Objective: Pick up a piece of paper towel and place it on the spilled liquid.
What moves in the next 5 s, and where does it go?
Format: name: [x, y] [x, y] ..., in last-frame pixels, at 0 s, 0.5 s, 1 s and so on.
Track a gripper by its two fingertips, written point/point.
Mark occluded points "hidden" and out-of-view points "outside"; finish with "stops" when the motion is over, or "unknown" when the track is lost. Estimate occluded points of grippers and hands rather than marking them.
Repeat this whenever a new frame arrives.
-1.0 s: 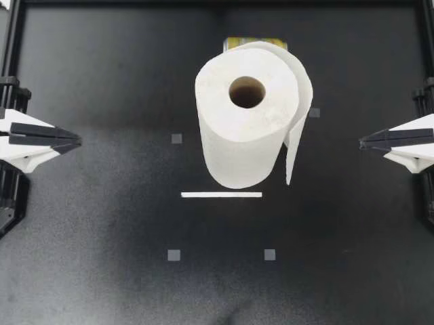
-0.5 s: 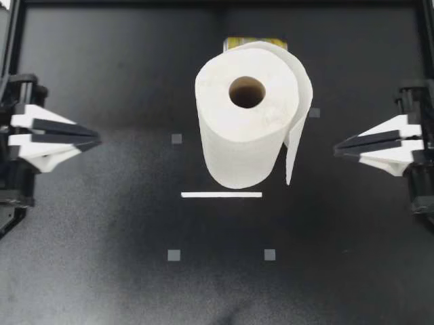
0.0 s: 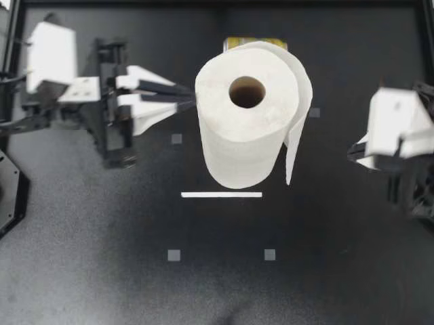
white paper towel sheet: [290, 108] [290, 108] [290, 108] [290, 108] [292, 107] [296, 104] [297, 102] [298, 105] [298, 110] [316, 119] [338, 131]
robot's left gripper: [194, 92]/[195, 99] [230, 85]/[231, 92] [233, 87]/[233, 94] [233, 88]/[234, 95] [230, 89]/[231, 95] [228, 89]/[228, 96] [226, 89]/[227, 95] [225, 90]/[226, 97] [222, 93]/[223, 99] stops
robot's right gripper: [352, 159]/[353, 152] [342, 179]/[347, 173] [283, 219]/[331, 185] [268, 194]/[316, 168] [274, 167]/[322, 146] [282, 143]/[332, 124] [286, 120]/[323, 107] [291, 113]/[307, 107] [308, 115]/[308, 115] [338, 124]/[338, 124] [377, 137]/[377, 137]

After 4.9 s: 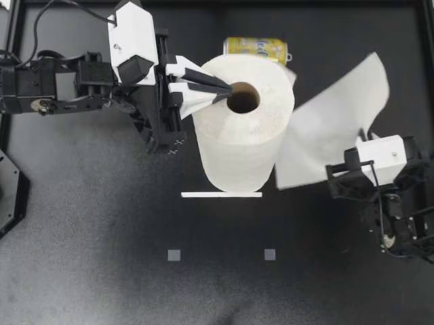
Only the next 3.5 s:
white paper towel sheet: [330, 127] [358, 138] [344, 109] [337, 87] [323, 78] [319, 72] [321, 64] [319, 70]
robot's left gripper: [221, 93]/[222, 99] [221, 93]/[222, 99] [215, 89]/[216, 95] [215, 76]/[216, 83] [179, 71]/[180, 78] [158, 69]/[159, 76] [149, 70]/[150, 77] [148, 70]/[149, 77]
robot's right gripper: [366, 134]/[366, 134] [396, 131]/[396, 131] [372, 99]/[372, 99] [367, 76]/[367, 76] [344, 58]/[344, 58] [328, 53]/[328, 53] [327, 43]/[328, 43] [315, 48]/[347, 32]

